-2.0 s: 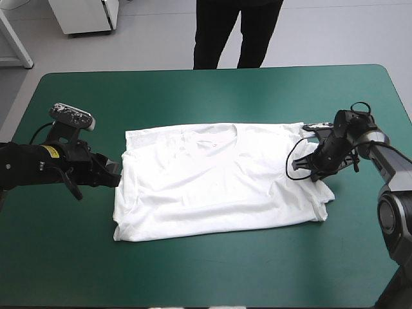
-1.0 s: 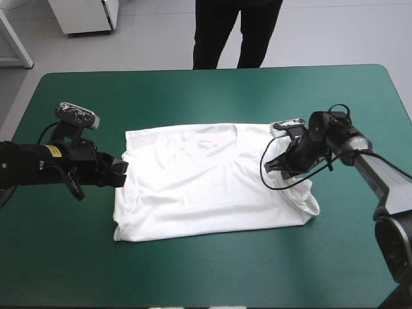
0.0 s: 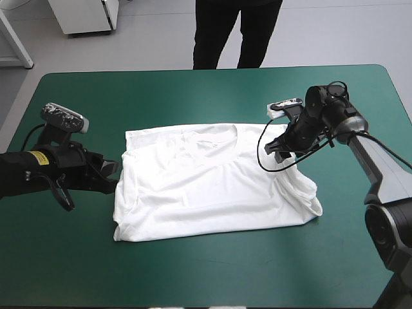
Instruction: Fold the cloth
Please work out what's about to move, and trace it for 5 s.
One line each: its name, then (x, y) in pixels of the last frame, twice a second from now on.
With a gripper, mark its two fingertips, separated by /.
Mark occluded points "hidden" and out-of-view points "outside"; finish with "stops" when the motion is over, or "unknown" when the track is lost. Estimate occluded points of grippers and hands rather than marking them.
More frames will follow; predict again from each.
white T-shirt: (213, 179) (213, 179) (213, 179) (213, 179) (213, 179) (213, 179) (213, 179) (213, 179) (215, 179) (221, 176) (223, 170)
left gripper: (118, 165)/(117, 183) (110, 186)/(116, 197) (115, 229)/(123, 239) (116, 229)/(128, 233) (116, 228)/(125, 231) (116, 227)/(122, 229) (117, 227)/(122, 229) (119, 227)/(124, 229) (123, 227)/(127, 230) (122, 202)/(127, 207) (128, 173)/(132, 176)
right gripper: (278, 162)/(299, 157) (301, 174)/(321, 179) (318, 210)/(339, 217) (319, 209)/(339, 215) (308, 206)/(327, 213) (298, 204)/(315, 210) (297, 209)/(315, 212) (299, 216)/(315, 215) (304, 214)/(309, 212) (312, 188)/(318, 188) (303, 160)/(309, 160)

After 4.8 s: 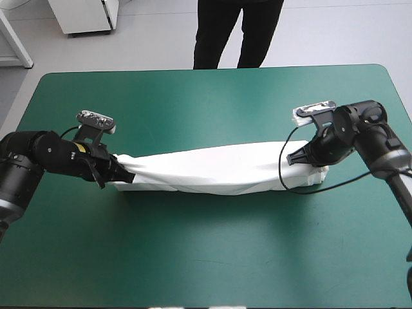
left gripper: (127, 176)/(131, 182) (128, 167)/(134, 169) (123, 171)/(138, 172) (141, 142)/(150, 149) (179, 152)/(190, 157) (204, 156)/(212, 160) (212, 166)/(220, 171) (213, 169)/(221, 173) stops
right gripper: (309, 165)/(315, 165) (293, 152)/(300, 152) (287, 150)/(303, 151) (305, 139)/(322, 146) (325, 174)/(340, 176) (313, 170)/(334, 176) (305, 159)/(319, 164) (305, 157)/(318, 160) (301, 149)/(322, 154) (297, 153)/(319, 158) (281, 157)/(302, 158)

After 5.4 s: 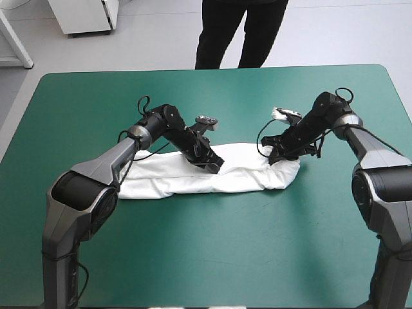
white T-shirt: (210, 171) (212, 167) (213, 162) (214, 160) (206, 160) (191, 162) (178, 167) (174, 168) (171, 171) stops
left gripper: (207, 168)/(216, 173) (208, 168)/(216, 173) (210, 169)/(218, 174) (207, 155)/(216, 158) (195, 128)/(202, 135) (180, 109)/(185, 126) (169, 114)/(172, 136) (168, 120)/(171, 141) (168, 120)/(170, 142) (164, 118)/(164, 142) (164, 118)/(164, 142)
right gripper: (270, 162)/(276, 161) (274, 149)/(279, 148) (272, 137)/(276, 135) (270, 131)/(274, 129) (251, 135)/(255, 133) (216, 139)/(220, 138) (179, 149)/(183, 148) (167, 156)/(173, 154) (150, 156)/(171, 152) (223, 122)/(240, 122) (236, 147)/(255, 145)

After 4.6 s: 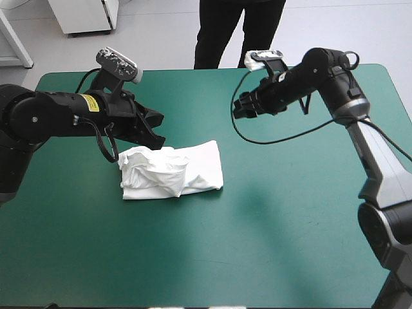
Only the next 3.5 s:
white T-shirt: (171, 171) (171, 171) (171, 171) (171, 171) (213, 160) (256, 149) (303, 152) (342, 158)
left gripper: (163, 117)/(164, 142) (165, 118)/(164, 142) (167, 120)/(164, 141) (170, 122)/(164, 141) (166, 122)/(157, 146) (161, 123)/(150, 150) stops
right gripper: (235, 116)/(252, 117) (236, 153)/(256, 151) (221, 162)/(241, 159) (202, 165)/(222, 163) (246, 155)/(259, 153) (291, 144)/(297, 143) (340, 152)/(345, 150) (382, 162)/(387, 160)

